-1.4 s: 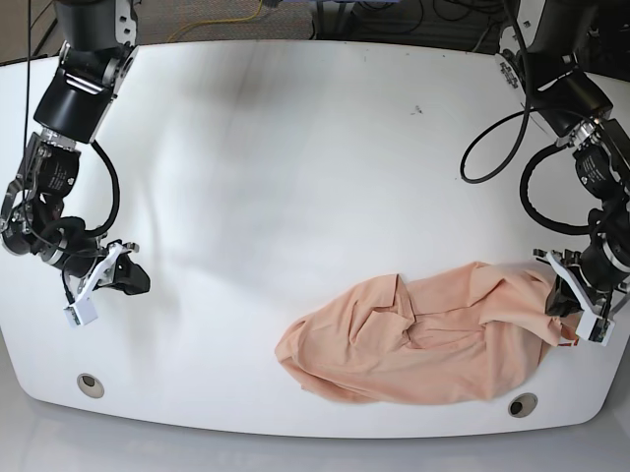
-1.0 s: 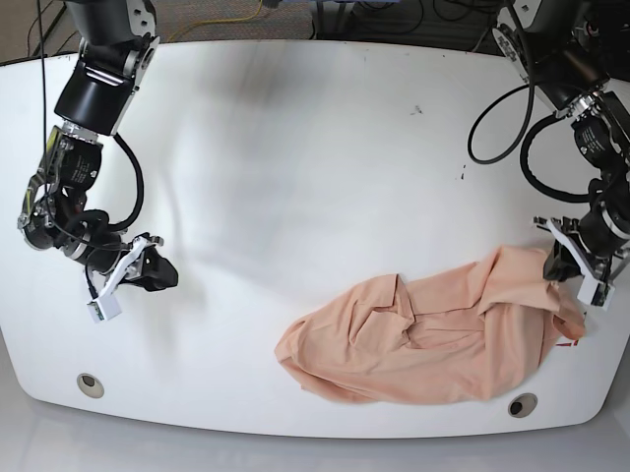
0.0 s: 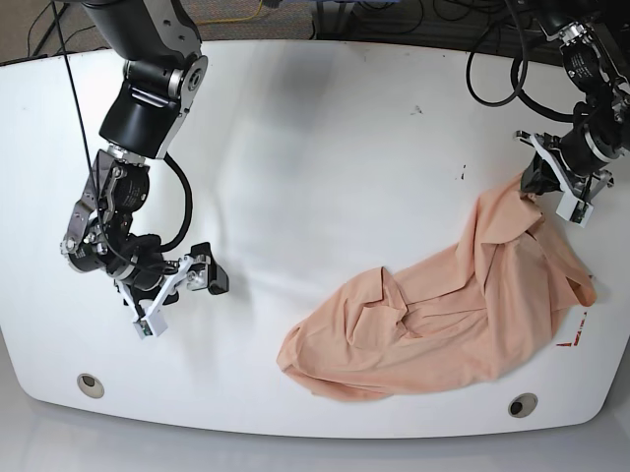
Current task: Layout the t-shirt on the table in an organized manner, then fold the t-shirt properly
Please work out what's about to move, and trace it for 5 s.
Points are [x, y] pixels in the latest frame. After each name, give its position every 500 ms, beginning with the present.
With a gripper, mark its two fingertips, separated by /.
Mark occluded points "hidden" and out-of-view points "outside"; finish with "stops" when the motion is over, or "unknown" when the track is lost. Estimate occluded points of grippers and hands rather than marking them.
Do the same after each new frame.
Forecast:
peach t-shirt: [451, 313] [456, 294] [462, 276] [467, 262] stops
robot's left gripper: [505, 190]/[503, 190] [511, 135]/[510, 134] [539, 114]/[524, 108] [543, 177]/[518, 165] [553, 245]/[527, 236] [564, 258]/[537, 250] [577, 248]/[550, 241] [573, 229]/[547, 223] stops
robot's right gripper: [203, 294]/[160, 298] [213, 286]/[171, 289] [222, 283]/[180, 286] [255, 281]/[212, 290] [311, 270]/[269, 294] [356, 261]/[317, 301] [385, 236]/[350, 272] [373, 252]/[335, 282] [357, 267]/[318, 296] [354, 277]/[312, 302] [355, 278]/[317, 298]

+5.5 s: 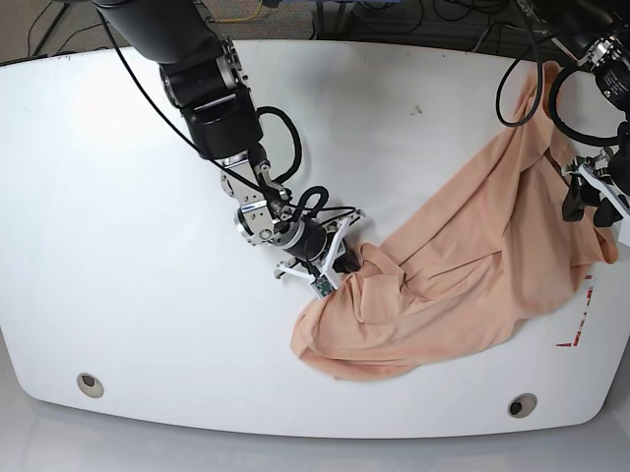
peach t-shirt: [467, 262] [464, 257] [449, 249] [433, 244] [433, 244] [433, 244] [433, 244] [433, 243] [431, 243] [429, 244] [413, 246]
robot's left gripper: [572, 231]/[546, 224] [551, 200]/[525, 193] [536, 157]/[510, 148] [559, 133]/[533, 128] [535, 129]/[509, 119] [529, 120]/[503, 108] [531, 114]/[505, 100] [519, 108]/[494, 93] [516, 104]/[492, 91] [509, 103]/[507, 101] [511, 114]/[509, 113]
robot's right gripper: [344, 283]/[343, 283] [320, 285]/[319, 286] [256, 302]/[255, 303] [236, 291]/[235, 292] [238, 286]/[237, 287] [238, 284]/[237, 285] [238, 279]/[237, 280] [238, 279]/[237, 280] [237, 281]/[236, 281] [237, 278]/[236, 279] [210, 281]/[209, 281]

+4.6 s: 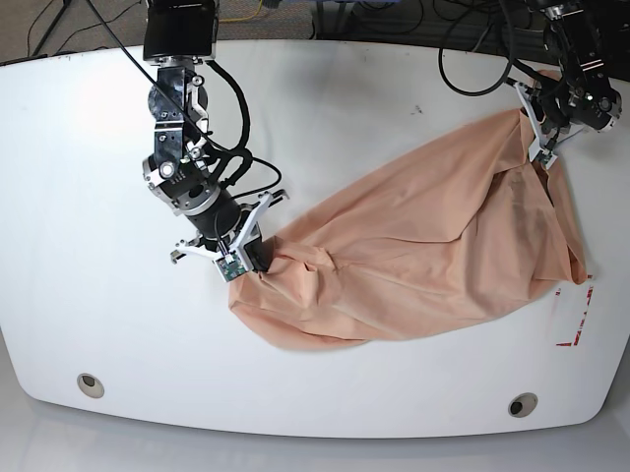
peach t-shirt: [429, 244] [410, 247] [390, 249] [357, 265] [320, 275] [296, 323] [278, 398] [266, 444] [270, 428] [300, 329] [303, 276]
robot's left gripper: [510, 103]/[507, 102] [513, 127]/[510, 125] [517, 189]/[515, 188] [528, 258]/[526, 257] [497, 342]/[495, 341] [453, 455]/[450, 453] outside outside outside [484, 386]/[482, 385] [472, 241]/[470, 240]
robot's right gripper: [237, 278]/[236, 279] [202, 279]/[201, 280] [184, 271]/[183, 271] [144, 270]/[143, 270] [100, 306]/[99, 306] [57, 385]/[56, 385] outside outside outside [28, 310]/[27, 310] [87, 207]/[86, 208]

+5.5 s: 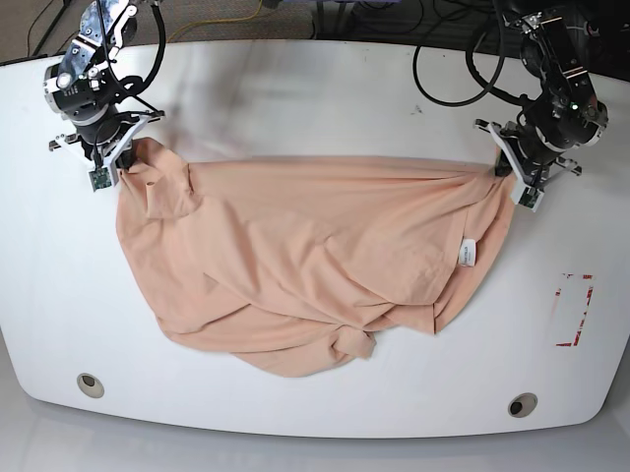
peach t-shirt: [305, 250] [317, 230] [320, 226] stops
robot's left gripper: [482, 173]/[479, 172] [497, 151]/[493, 149] [508, 150]/[483, 139] [525, 142]/[499, 132] [515, 166]/[490, 158] [513, 228]/[490, 221] [512, 247]/[490, 241] [498, 250]/[478, 246] [454, 255]/[435, 249] [432, 241]/[414, 234] [427, 240]/[415, 235]
robot's right gripper: [108, 162]/[107, 162] [121, 140]/[100, 143] [128, 132]/[84, 135] [114, 131]/[70, 132] [107, 163]/[63, 161] [136, 195]/[95, 192] [162, 193]/[125, 187] [165, 204]/[136, 198] [171, 204]/[149, 199] stops

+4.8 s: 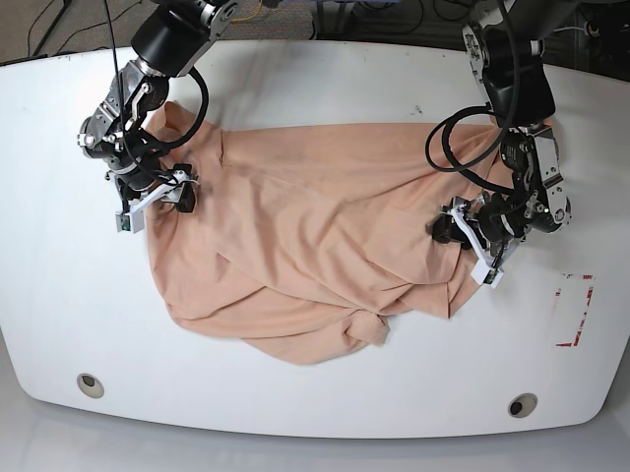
peach t-shirt: [324, 226] [324, 226] [324, 226] [326, 229] [331, 233] [333, 233] [334, 239] [336, 254] [335, 328] [299, 395] [274, 430]
robot's left gripper: [429, 243]/[410, 235] [421, 238]/[420, 237] [428, 255]/[427, 255] [440, 270]/[439, 270] [463, 292]/[462, 291] [471, 295]/[470, 294] [476, 288]/[475, 287] [483, 359]/[482, 358] outside outside outside
robot's right gripper: [175, 204]/[153, 199] [175, 204]/[153, 199] [161, 196]/[160, 196] [133, 196]/[131, 196] [118, 192]/[117, 192] [122, 191]/[120, 191] [118, 190]/[116, 190] [86, 259]/[85, 259] [44, 362]/[42, 362] [6, 451]/[5, 451] outside

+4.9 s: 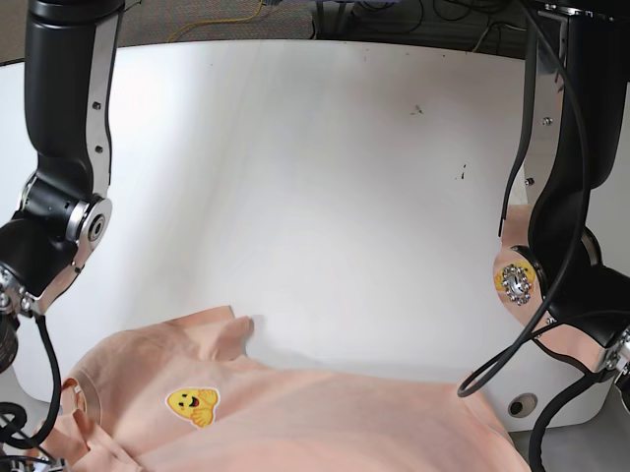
peach t-shirt: [271, 433] [284, 422] [299, 402] [279, 316] [251, 258] [251, 236] stops
robot's left gripper: outside outside outside [466, 397]/[465, 397] [481, 227]/[480, 227] [498, 161]/[497, 161] [499, 203]/[484, 196] [473, 231]/[440, 223] [429, 223]/[399, 214] [433, 211]/[405, 202] [431, 211]/[403, 203]
robot's right gripper: outside outside [3, 388]/[1, 388] [73, 229]/[72, 229] [114, 150]/[113, 151] [123, 123]/[121, 123] [126, 131]/[124, 131] [143, 136]/[106, 143] [131, 137]/[85, 140] [114, 143]/[71, 139] [109, 127]/[68, 120]

